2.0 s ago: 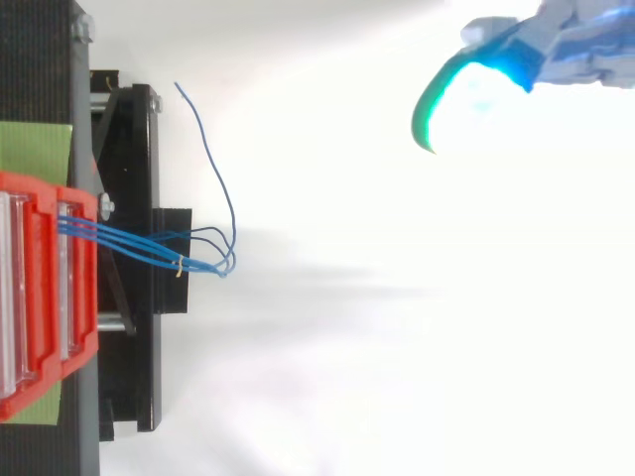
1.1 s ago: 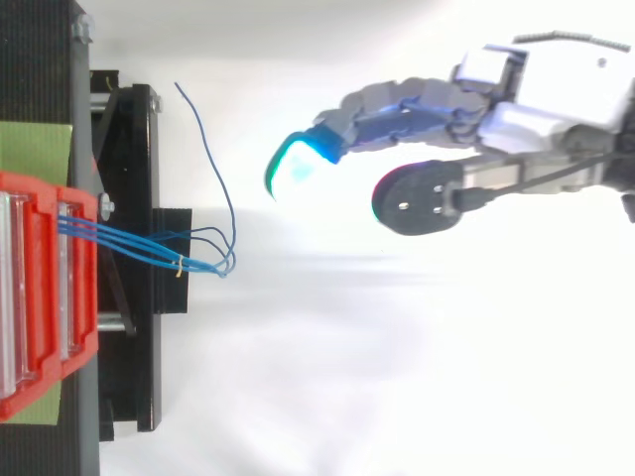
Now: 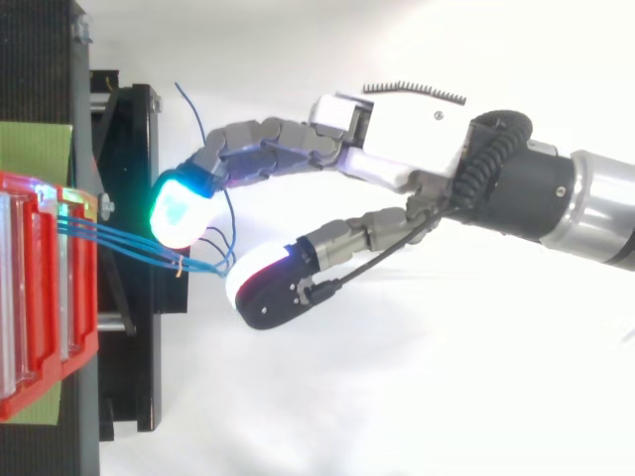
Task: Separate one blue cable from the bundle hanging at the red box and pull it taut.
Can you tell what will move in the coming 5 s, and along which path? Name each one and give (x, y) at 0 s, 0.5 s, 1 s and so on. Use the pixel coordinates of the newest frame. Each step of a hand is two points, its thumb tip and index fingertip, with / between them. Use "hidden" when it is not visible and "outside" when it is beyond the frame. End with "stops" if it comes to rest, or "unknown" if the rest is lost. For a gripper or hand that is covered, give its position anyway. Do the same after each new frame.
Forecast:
blue cable with yellow marker: (216, 264) (216, 264) (216, 264) (216, 264) (216, 266) (216, 270) (214, 276) (213, 276) (213, 271) stops
robot hand with glowing fingertips: (233, 295)/(173, 242) (220, 315)/(167, 274) (217, 299)/(171, 272) (214, 296)/(164, 269) (216, 298)/(169, 275) (215, 313)/(170, 291) (209, 331)/(164, 314) (204, 324)/(162, 317) (201, 302)/(161, 304) (189, 310)/(153, 308) (182, 315)/(149, 316)

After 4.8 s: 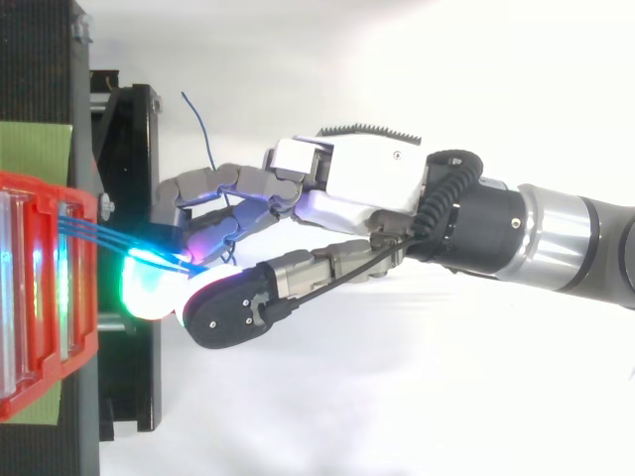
blue cable with yellow marker: (214, 270) (215, 270) (218, 262) (221, 237) (220, 219) (219, 204) (217, 195) (215, 212) (212, 230) (209, 250) (204, 273)
blue cable: (202, 270) (202, 271) (205, 262) (208, 238) (208, 220) (208, 207) (207, 200) (205, 216) (204, 232) (201, 250) (194, 271)
blue cable: (199, 274) (199, 274) (202, 265) (205, 242) (206, 228) (206, 215) (206, 206) (204, 222) (202, 237) (199, 255) (194, 274)
robot hand with glowing fingertips: (181, 315)/(148, 314) (184, 313)/(151, 319) (187, 314)/(157, 314) (191, 279)/(159, 289) (185, 254)/(164, 274) (188, 228)/(172, 260) (192, 206)/(177, 247) (195, 211)/(173, 244) (197, 216)/(170, 241) (198, 228)/(164, 246) (194, 268)/(155, 279)

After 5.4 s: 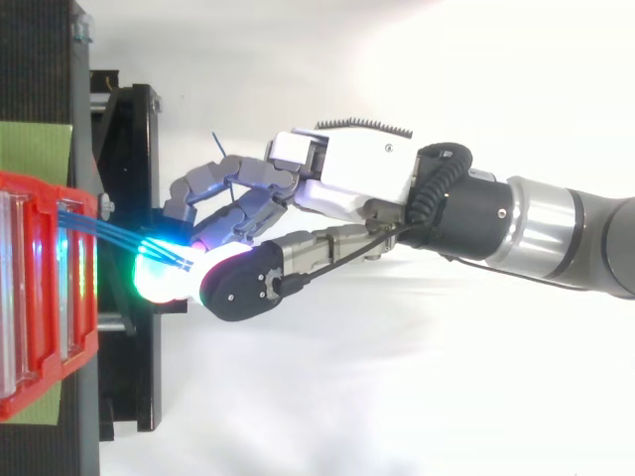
blue cable with yellow marker: (212, 277) (221, 276) (224, 278) (225, 278) (229, 262) (234, 243) (239, 227) (243, 221) (242, 226) (242, 228) (242, 223)
blue cable: (198, 273) (204, 275) (205, 276) (205, 275) (208, 261) (213, 243) (219, 228) (220, 222) stops
blue cable: (196, 276) (202, 280) (202, 281) (202, 279) (206, 264) (211, 246) (216, 230) (218, 225) stops
robot hand with glowing fingertips: (196, 291)/(159, 298) (215, 292)/(178, 296) (217, 295)/(179, 298) (216, 299)/(175, 298) (212, 285)/(183, 288) (217, 267)/(197, 275) (230, 247)/(215, 261) (229, 230)/(225, 256) (238, 253)/(223, 259) (238, 268)/(223, 259) (242, 268)/(224, 257)

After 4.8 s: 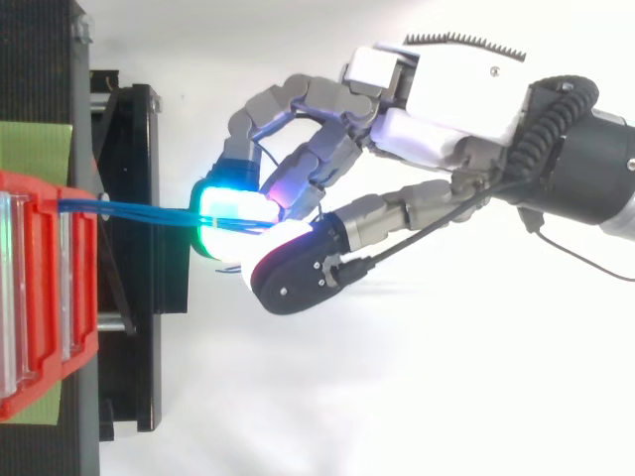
blue cable with yellow marker: (242, 224) (243, 220) (243, 221) (243, 220) (243, 219) (243, 213) (244, 209) (244, 220) (243, 219) (241, 222) (240, 230)
blue cable: (219, 224) (220, 220) (220, 222) (220, 221) (220, 220) (220, 215) (220, 212) (219, 227) (215, 237) (212, 243) (210, 244)
blue cable: (217, 227) (218, 223) (218, 225) (218, 224) (218, 223) (218, 218) (218, 216) (216, 230) (210, 239) (206, 245) (204, 246)
robot hand with glowing fingertips: (247, 282)/(223, 258) (234, 248)/(226, 256) (242, 265)/(227, 254) (239, 253)/(229, 251) (236, 242)/(231, 248) (241, 229)/(237, 236) (257, 228)/(249, 216) (267, 241)/(254, 209) (259, 230)/(248, 204) (249, 216)/(237, 202) (238, 205)/(222, 211)

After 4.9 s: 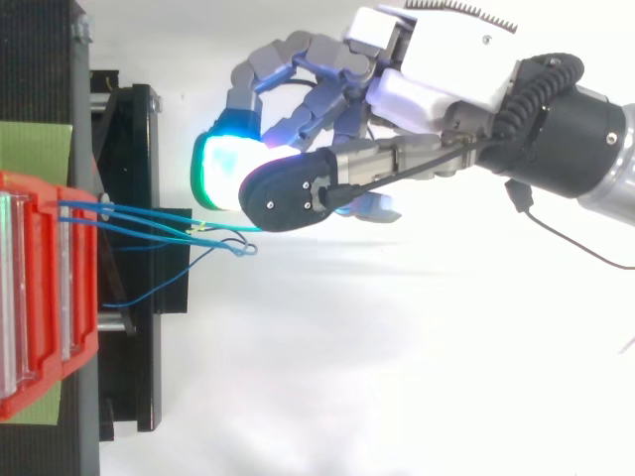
blue cable with yellow marker: (240, 228) (239, 240) (237, 249) (236, 259) (236, 265) (237, 261) (237, 256) (235, 262) (234, 264) (236, 260) (236, 254)
blue cable: (210, 243) (208, 247) (204, 258) (199, 276) (196, 281) (198, 272) (200, 265) (197, 273) (196, 279) (197, 278) (199, 275)
blue cable: (204, 245) (203, 248) (200, 257) (195, 276) (192, 281) (194, 271) (195, 266) (192, 273) stops
robot hand with glowing fingertips: (238, 200)/(223, 206) (237, 223)/(216, 229) (238, 248)/(215, 254) (241, 282)/(218, 280) (249, 302)/(223, 289) (251, 300)/(230, 285) (245, 288)/(231, 276) (235, 285)/(226, 279) (232, 297)/(221, 286) (236, 299)/(223, 285) (240, 292)/(227, 283)

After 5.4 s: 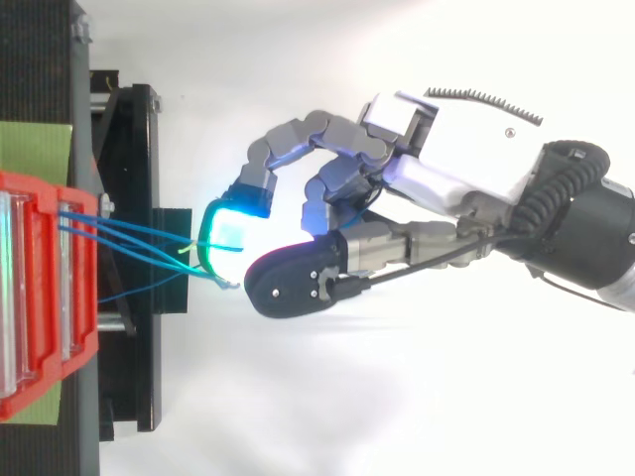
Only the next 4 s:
blue cable with yellow marker: (237, 250) (240, 242) (242, 235) (243, 222) (244, 206) (244, 203) (243, 207) (243, 212) (242, 215)
blue cable: (200, 272) (203, 267) (206, 263) (206, 260) (206, 253) stops
blue cable: (195, 274) (198, 268) (200, 263) (200, 262) (200, 255) stops
robot hand with glowing fingertips: (243, 287)/(230, 281) (251, 279)/(242, 278) (259, 272)/(254, 275) (271, 255)/(261, 259) (269, 214)/(263, 238) (264, 211)/(263, 234) (261, 217)/(260, 238) (258, 223)/(257, 242) (255, 228)/(255, 245)

